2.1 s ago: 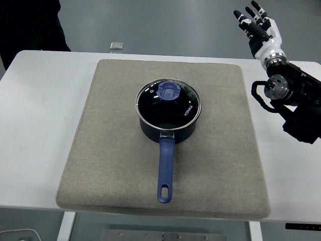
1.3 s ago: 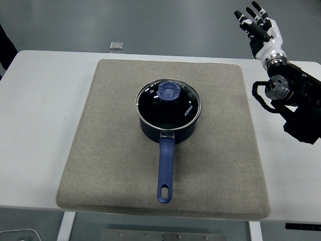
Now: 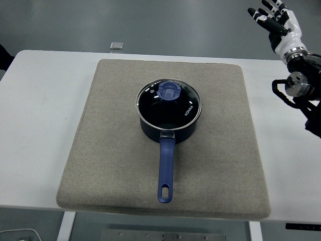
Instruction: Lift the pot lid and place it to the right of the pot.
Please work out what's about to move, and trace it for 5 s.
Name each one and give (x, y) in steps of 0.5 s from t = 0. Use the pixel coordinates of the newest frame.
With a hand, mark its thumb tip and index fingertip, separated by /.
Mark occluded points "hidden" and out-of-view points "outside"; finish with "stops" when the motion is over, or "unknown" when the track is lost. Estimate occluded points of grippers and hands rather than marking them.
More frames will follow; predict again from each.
white and black robot hand: (249, 10)/(263, 1) outside outside outside outside (179, 53)/(137, 16) (181, 83)/(140, 61) (185, 94)/(140, 79) (183, 98)/(140, 83) (180, 100)/(139, 87) (181, 100)/(140, 86)

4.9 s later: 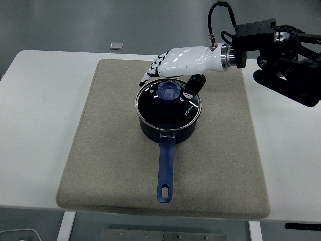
glass pot lid with blue knob: (169, 104) (169, 104) (169, 104) (166, 103) (167, 103) (166, 103) (163, 97) (165, 81) (185, 57) (210, 45) (229, 54)
white and black robot hand: (181, 99)/(140, 85) (179, 103)/(139, 90) (180, 102)/(141, 90) (177, 103)/(147, 90) (177, 102)/(152, 92) (174, 102)/(150, 93) (172, 96)/(147, 87) (174, 80)/(151, 75) (188, 56)/(172, 49) (211, 45)/(198, 37) (229, 54)/(216, 47)

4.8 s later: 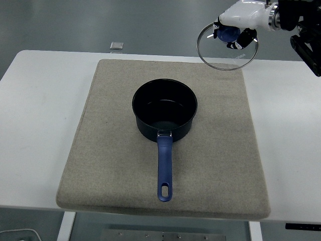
glass pot lid with blue knob: (227, 46) (231, 66) (231, 80) (227, 88) (224, 91) (219, 93) (217, 93) (215, 93) stops
white and black robot hand: (228, 46)/(215, 38) (231, 66)/(219, 59) (231, 81)/(218, 74) (227, 88)/(215, 81) (225, 91)/(213, 84) (219, 92)/(208, 85) (220, 94)/(202, 78) (220, 93)/(197, 70) (215, 79)/(189, 55) (191, 53)/(168, 20) (208, 9)/(209, 1)

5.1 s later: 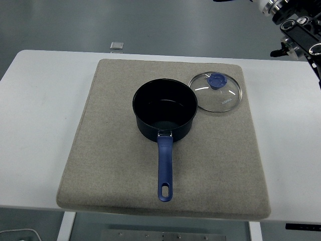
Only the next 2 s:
white and black robot hand: (214, 1)/(221, 0) (203, 5)/(221, 0) (213, 15)/(229, 4) (219, 23)/(233, 11) (219, 27)/(233, 16)

